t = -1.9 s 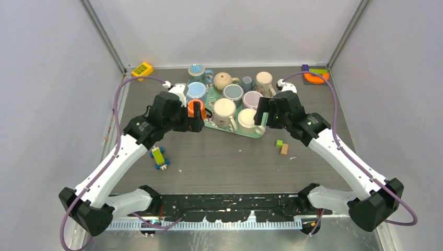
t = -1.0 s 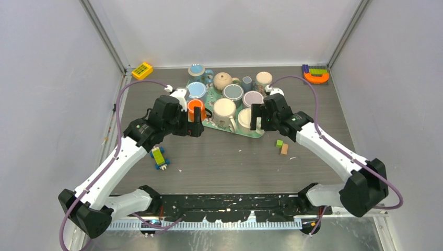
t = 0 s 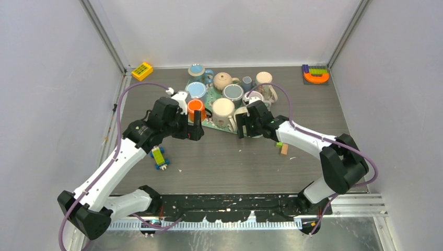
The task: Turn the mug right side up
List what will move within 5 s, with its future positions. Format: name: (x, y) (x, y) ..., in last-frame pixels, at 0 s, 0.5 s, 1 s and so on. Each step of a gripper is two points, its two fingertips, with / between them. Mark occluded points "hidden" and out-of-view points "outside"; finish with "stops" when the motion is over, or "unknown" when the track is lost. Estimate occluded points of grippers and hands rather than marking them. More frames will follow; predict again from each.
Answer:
plain cream mug: (245, 119) (244, 119) (244, 119) (245, 119) (241, 113) (237, 104) (230, 96) (220, 90) (209, 83) (203, 90) (198, 101)
robot's left gripper: (183, 129)/(203, 132) (183, 131)/(204, 133) (184, 132)/(204, 134) (186, 134)/(206, 135) (193, 138)/(211, 136) (202, 135)/(216, 129) (213, 121)/(219, 113) (214, 111)/(215, 105) (211, 104)/(211, 99) (211, 102)/(211, 100) (206, 106)/(207, 104)
robot's right gripper: (238, 133)/(255, 130) (244, 132)/(257, 130) (247, 130)/(255, 128) (249, 129)/(252, 128) (257, 131)/(261, 130) (252, 124)/(256, 124) (227, 108)/(230, 110) (214, 96)/(216, 98) (209, 96)/(210, 98) (209, 97)/(209, 99) (206, 99)/(210, 106)

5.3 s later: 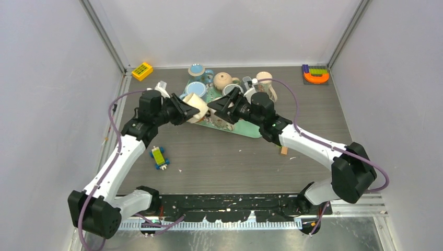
plain cream mug: (195, 108) (166, 99) (162, 95) (161, 90) stops
robot's left gripper: (196, 112)/(198, 110) (171, 100)/(174, 98) (165, 94)/(168, 93) (163, 90)/(166, 88) (163, 92)/(168, 90) (161, 97)/(168, 94) (158, 98)/(174, 90) (176, 107)/(195, 102) (176, 130)/(196, 126) (175, 138)/(194, 134) (182, 143)/(200, 137)
robot's right gripper: (208, 105)/(215, 112) (221, 110)/(232, 115) (237, 114)/(251, 117) (245, 117)/(260, 119) (244, 122)/(259, 124) (244, 123)/(260, 125) (241, 123)/(261, 123) (228, 123)/(246, 119) (223, 124)/(236, 120) (225, 123)/(231, 120) (227, 121)/(231, 120)

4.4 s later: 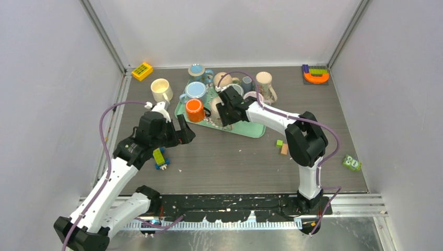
tall floral cream mug: (221, 112) (223, 111) (225, 110) (225, 107) (224, 103) (224, 100) (223, 107) (224, 113) (230, 115) (236, 117) (236, 117)
robot's left gripper: (175, 138)/(194, 134) (181, 142)/(199, 137) (190, 146)/(205, 137) (203, 139)/(213, 128) (210, 120)/(211, 111) (212, 113)/(211, 106) (204, 121)/(206, 114) (197, 133)/(203, 126) stops
robot's right gripper: (224, 123)/(231, 120) (227, 121)/(231, 120) (229, 120)/(233, 118) (223, 114)/(227, 114) (213, 105)/(216, 107) (210, 100)/(212, 102) (210, 104)/(212, 106) (215, 115)/(217, 117) (220, 114)/(221, 115) (225, 117)/(228, 121) (231, 126)/(241, 132)

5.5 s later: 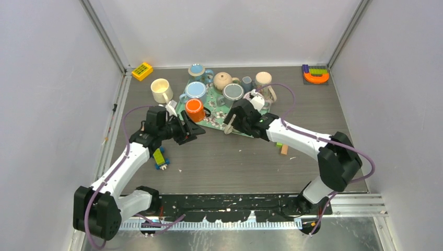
tall floral cream mug: (237, 117) (237, 117) (237, 116) (239, 116) (240, 116) (238, 116) (236, 116) (227, 111) (217, 99) (213, 94) (220, 101)
robot's left gripper: (197, 137)/(204, 131) (196, 137)/(204, 132) (196, 137)/(204, 132) (196, 137)/(204, 132) (196, 138)/(204, 132) (196, 138)/(204, 133) (197, 137)/(204, 131) (201, 138)/(207, 131) (206, 130)/(208, 121) (208, 115)/(205, 107) (206, 120)/(205, 112)
robot's right gripper: (226, 120)/(241, 127) (233, 128)/(238, 130) (234, 132)/(238, 132) (240, 132)/(249, 131) (242, 131)/(251, 131) (241, 129)/(247, 129) (239, 128)/(243, 128) (229, 123)/(233, 123) (211, 107)/(214, 108) (203, 100)/(205, 102) (204, 103)/(207, 105)

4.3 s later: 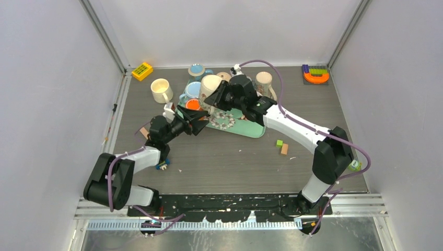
tall floral cream mug: (210, 92) (218, 98) (225, 105) (232, 111) (239, 118) (244, 120) (248, 119) (250, 119) stops
robot's left gripper: (208, 120)/(207, 111) (208, 114)/(206, 107) (200, 128)/(202, 121) (198, 136)/(203, 129) (198, 138)/(203, 131) stops
robot's right gripper: (205, 101)/(208, 102) (201, 100)/(204, 102) (211, 112)/(213, 113) (221, 113)/(223, 114) (228, 115)/(230, 117) (232, 120)/(235, 125) (240, 129)/(246, 134) (253, 134)/(263, 138) (252, 132)/(263, 133) (254, 132)/(264, 133) (256, 129)/(262, 129)

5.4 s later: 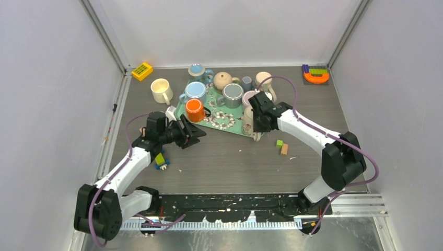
tall floral cream mug: (253, 121) (248, 121) (237, 121) (226, 115) (220, 115) (221, 112) (221, 108) (217, 104) (214, 104) (206, 114) (196, 125)
robot's left gripper: (199, 140)/(205, 133) (209, 144)/(213, 136) (220, 145)/(221, 134) (220, 142)/(221, 132) (221, 136)/(219, 126) (219, 131)/(217, 123) (219, 122)/(217, 116) (218, 117)/(216, 113) (215, 118)/(215, 115) (208, 125)/(209, 123) (189, 135)/(191, 133)
robot's right gripper: (257, 130)/(261, 130) (251, 130)/(255, 130) (235, 127)/(238, 128) (227, 119)/(231, 121) (221, 122)/(224, 124) (222, 121)/(224, 124) (224, 117)/(225, 119) (220, 114)/(221, 117) (217, 116)/(218, 119) (213, 120)/(218, 130) (214, 124)/(225, 135)

